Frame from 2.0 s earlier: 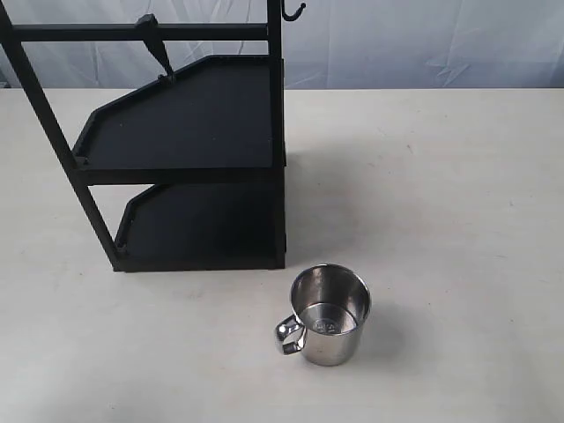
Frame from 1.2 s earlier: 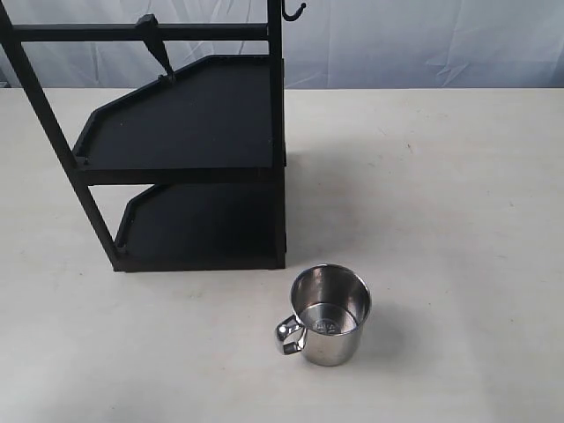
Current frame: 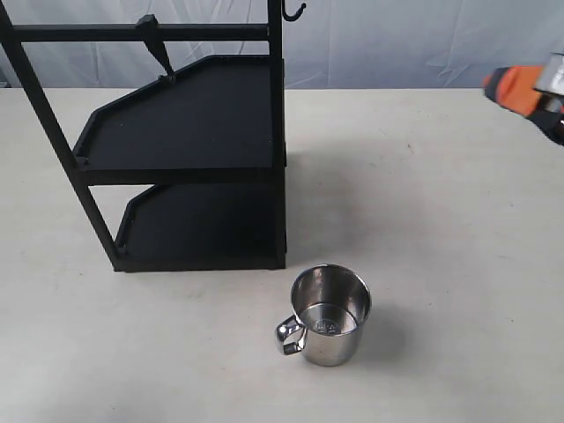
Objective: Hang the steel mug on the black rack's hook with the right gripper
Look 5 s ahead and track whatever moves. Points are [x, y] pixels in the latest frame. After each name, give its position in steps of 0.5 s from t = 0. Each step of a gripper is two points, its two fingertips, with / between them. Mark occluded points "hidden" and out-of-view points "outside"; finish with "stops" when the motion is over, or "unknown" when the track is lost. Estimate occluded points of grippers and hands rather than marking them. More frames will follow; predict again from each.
steel mug: [328, 315] [328, 315] [328, 315] [328, 315] [328, 315] [328, 315] [328, 313] [344, 278] [379, 197] [407, 60] [406, 15]
robot's right gripper: [491, 79]/[491, 79] [502, 28]/[502, 28] outside [445, 255]/[470, 256] [335, 248]/[383, 244] [340, 266]/[388, 258] [347, 288]/[395, 283] [367, 304]/[373, 304] [404, 203]/[409, 202] [428, 68]/[433, 70] [433, 9]/[437, 11]

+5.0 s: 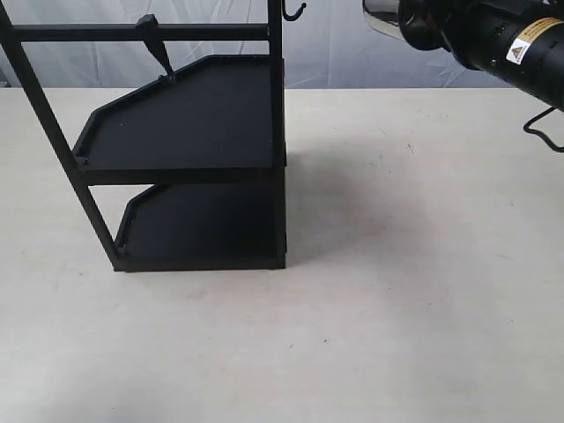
steel mug: [406, 15] [371, 18] [347, 29] [346, 36] [344, 37] [318, 63] [316, 66] [314, 66] [299, 70] stops
robot's right gripper: [433, 9]/[437, 11] [395, 9]/[398, 11] [364, 22]/[368, 24] [359, 35]/[363, 37] [352, 37]/[356, 39] [330, 54]/[351, 63] [322, 61]/[354, 73] [317, 46]/[352, 55] [402, 23]/[403, 23] [528, 82]/[529, 82] outside

